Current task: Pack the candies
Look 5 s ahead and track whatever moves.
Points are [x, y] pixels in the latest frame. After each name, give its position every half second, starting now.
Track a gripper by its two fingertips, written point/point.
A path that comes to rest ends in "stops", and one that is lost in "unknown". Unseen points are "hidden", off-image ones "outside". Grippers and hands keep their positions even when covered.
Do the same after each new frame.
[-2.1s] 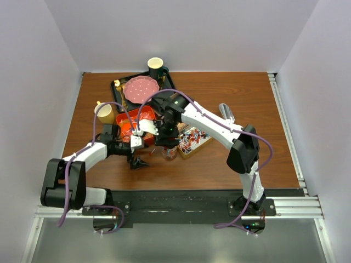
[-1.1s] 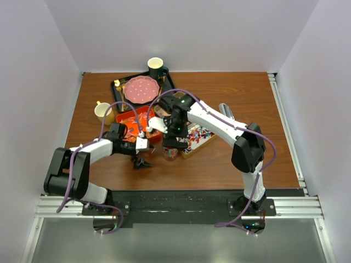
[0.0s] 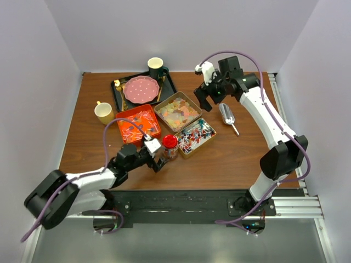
robot's left gripper: [158, 144]/[168, 158] [164, 141]/[173, 157] [169, 146]/[175, 158] [169, 146]/[175, 159] [168, 145]/[175, 158] [168, 144]/[175, 157] stops
robot's right gripper: [201, 107]/[213, 93] [197, 120]/[205, 106] [181, 143]/[180, 127] [176, 151]/[171, 135] [176, 152]/[170, 136] [190, 158]/[184, 142] [177, 144]/[171, 127] [178, 151]/[170, 135] [190, 156]/[183, 140] [177, 145]/[171, 128] [178, 150]/[171, 134]

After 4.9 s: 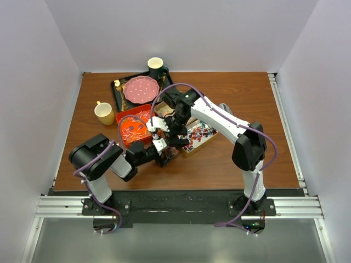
robot's right gripper: [177, 149]/[170, 134] [188, 155]/[181, 139] [176, 140]/[171, 124] [173, 146]/[166, 132] [182, 149]/[175, 134] [188, 144]/[183, 128] [174, 141]/[165, 126] [175, 146]/[166, 131] [185, 146]/[176, 132] [190, 143]/[183, 127] [180, 148]/[170, 133]

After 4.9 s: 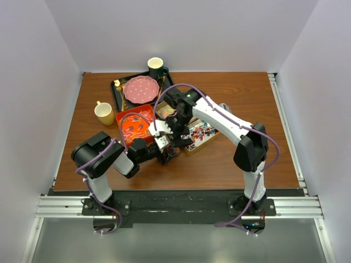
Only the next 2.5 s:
robot's left gripper: [170, 141]/[177, 153] [170, 140]/[177, 153] [171, 141]/[177, 153] [171, 141]/[178, 154] [161, 138]/[170, 153] [133, 108]/[150, 119]
robot's right gripper: [180, 149]/[170, 133] [177, 145]/[169, 133] [176, 145]/[172, 133] [176, 146]/[178, 132] [187, 124]/[198, 110] [209, 112]/[227, 101]

